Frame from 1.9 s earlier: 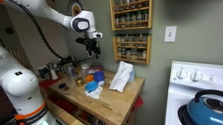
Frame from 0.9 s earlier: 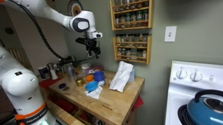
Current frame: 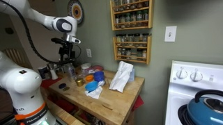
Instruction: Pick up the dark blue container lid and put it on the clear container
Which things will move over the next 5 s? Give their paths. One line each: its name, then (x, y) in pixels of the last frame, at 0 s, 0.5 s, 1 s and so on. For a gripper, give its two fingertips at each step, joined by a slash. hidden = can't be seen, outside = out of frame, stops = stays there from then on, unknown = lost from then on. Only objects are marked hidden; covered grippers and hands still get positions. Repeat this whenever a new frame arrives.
gripper: (70, 63)/(62, 60) (67, 64)/(59, 61) (59, 72)/(51, 69) (58, 73)/(50, 71) (58, 79)/(49, 77) (63, 83)/(54, 81) (66, 84)/(57, 83) (68, 83)/(59, 82) (67, 82)/(58, 81) (65, 83)/(57, 83) (67, 84)/(59, 83)

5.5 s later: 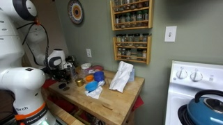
dark blue container lid: (62, 86) (62, 86) (62, 86) (62, 86) (62, 86) (63, 84) (63, 79) (62, 71) (60, 63) (61, 62) (64, 60)
gripper: (68, 83)/(60, 82) (70, 83)/(62, 81) (66, 85)/(60, 83) (64, 85)/(57, 83) (65, 86)/(58, 84) (66, 86)/(61, 85) (66, 82)/(61, 81) (64, 74)/(58, 73) (64, 61)/(58, 61) (64, 60)/(58, 60) (68, 59)/(62, 60)

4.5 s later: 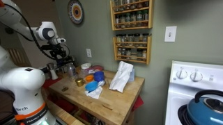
dark blue container lid: (61, 62) (64, 60) (69, 61) (70, 62) stops
gripper: (64, 61)/(58, 61) (68, 59)/(62, 60) (73, 61)/(67, 62) (74, 62)/(68, 63) (73, 62)/(67, 63) (73, 62)/(66, 63) (73, 63)/(67, 64) (73, 63)/(67, 64) (74, 63)/(66, 64) (74, 63)/(66, 64) (73, 56)/(65, 57)

